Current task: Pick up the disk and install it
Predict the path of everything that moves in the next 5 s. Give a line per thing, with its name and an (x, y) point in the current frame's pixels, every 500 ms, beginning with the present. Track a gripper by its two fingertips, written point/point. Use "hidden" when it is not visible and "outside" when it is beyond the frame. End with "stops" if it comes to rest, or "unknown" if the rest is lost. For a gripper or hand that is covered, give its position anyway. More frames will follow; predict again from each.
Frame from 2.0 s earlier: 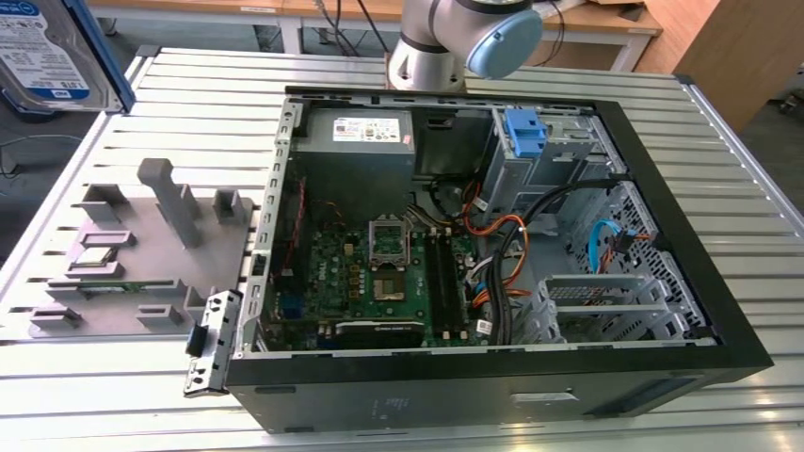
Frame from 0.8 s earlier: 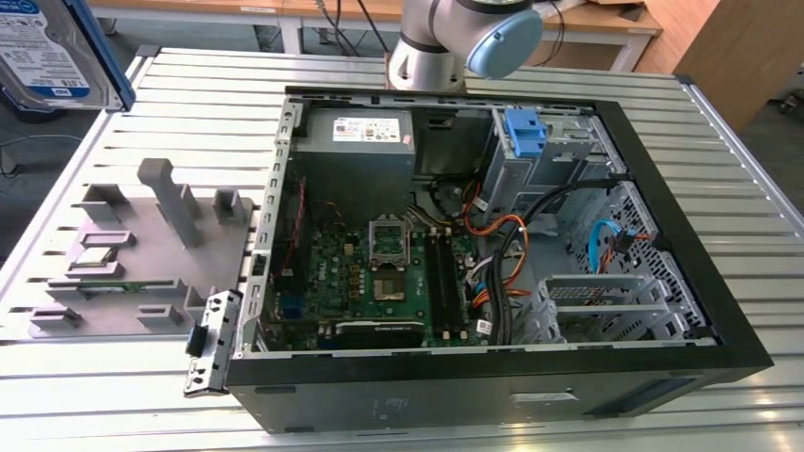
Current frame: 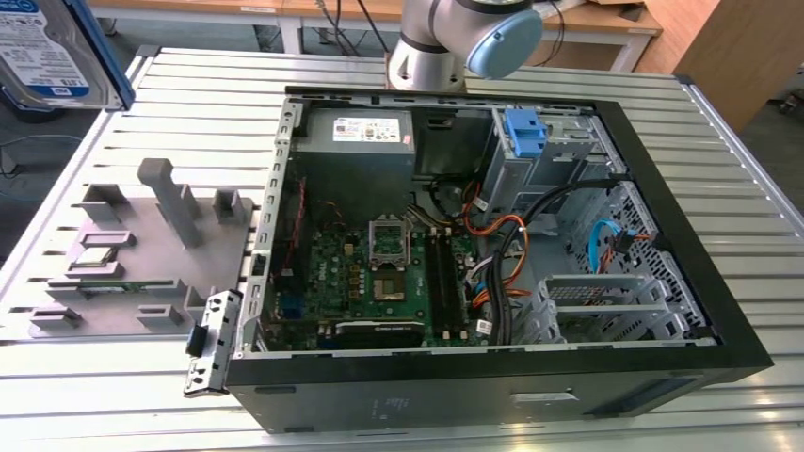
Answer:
hard disk in blue caddy: (44, 43) (41, 40) (38, 36) (36, 34) (35, 32) (34, 31) (33, 30) stops

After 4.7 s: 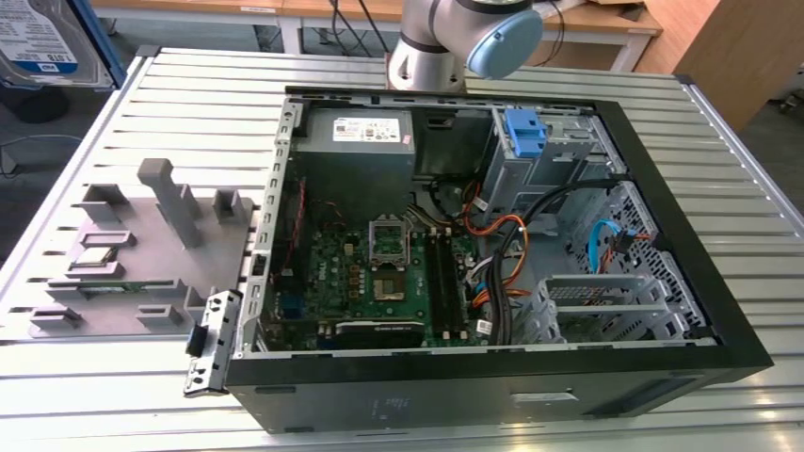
hard disk in blue caddy: (30, 26) (29, 25) (29, 24) (28, 23) (28, 22) (29, 22) (30, 21) (41, 22) (54, 23) (68, 23) (80, 23)

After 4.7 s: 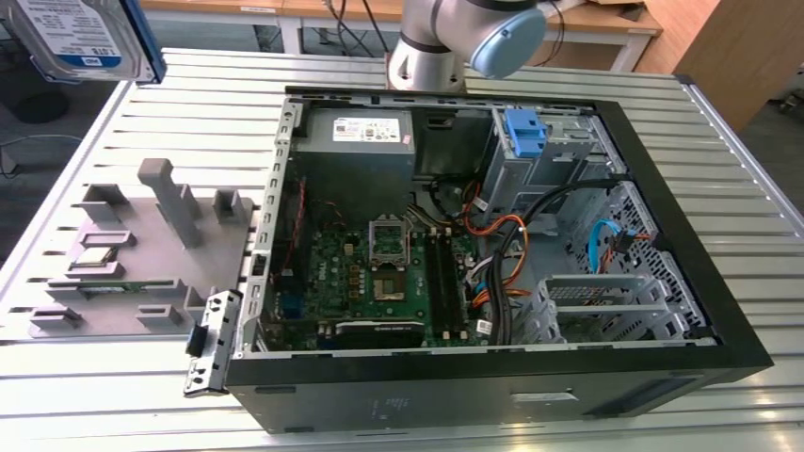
hard disk in blue caddy: (74, 23) (83, 23) (93, 24) (99, 24) (106, 24) (117, 25) (129, 25) (146, 26) (157, 27) (160, 28) (164, 29)

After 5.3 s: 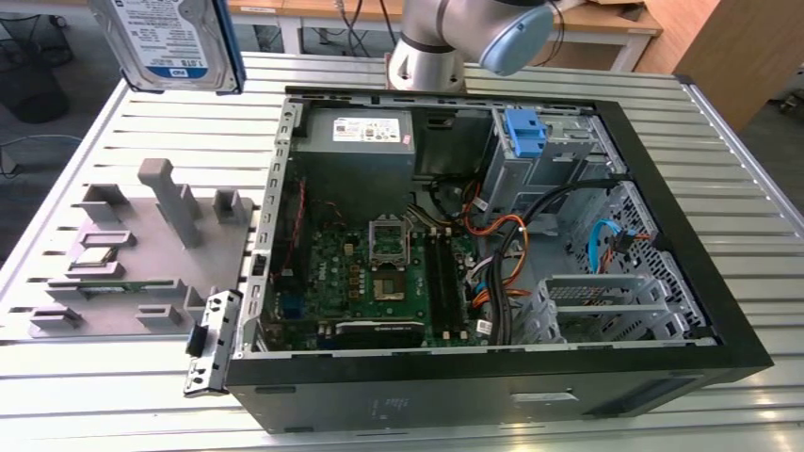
hard disk in blue caddy: (166, 30) (176, 32) (188, 34) (205, 35) (222, 35) (241, 36) (259, 36) (275, 36) (291, 37) (308, 37) (324, 38)

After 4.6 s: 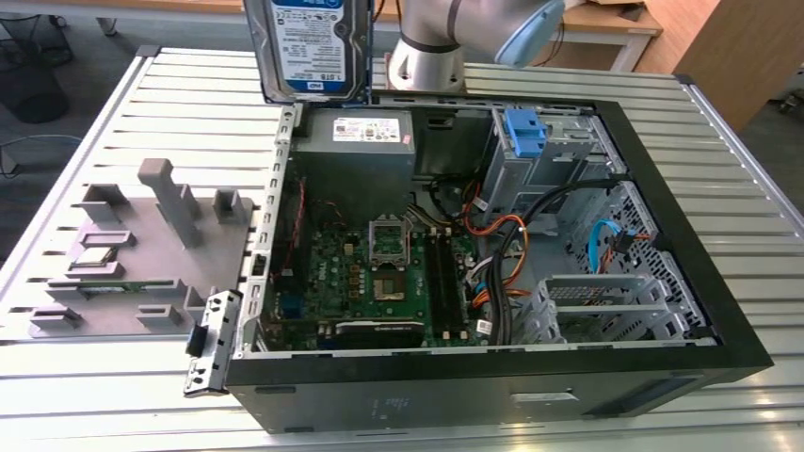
hard disk in blue caddy: (312, 38) (327, 38) (342, 38) (357, 39) (371, 39) (385, 40) (399, 40) (412, 40) (425, 41) stops

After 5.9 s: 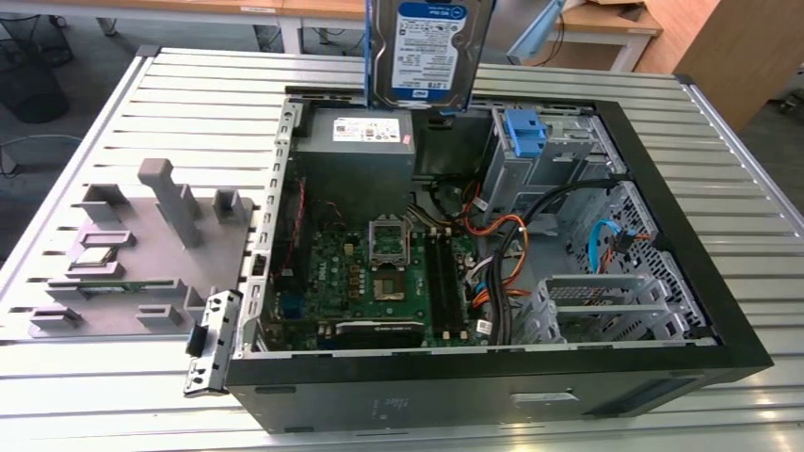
hard disk in blue caddy: (430, 44) (431, 46) (432, 48) (432, 48) (432, 50) (433, 52) (434, 55) (435, 58) (436, 60) (443, 63) (450, 66)
gripper: outside/(434, 3) outside/(435, 6) outside/(436, 7) outside/(436, 7) outside/(436, 9) outside/(437, 11) outside/(438, 14) (436, 0)/(438, 18) (437, 3)/(440, 21) (443, 6)/(447, 23) (452, 9)/(456, 27)

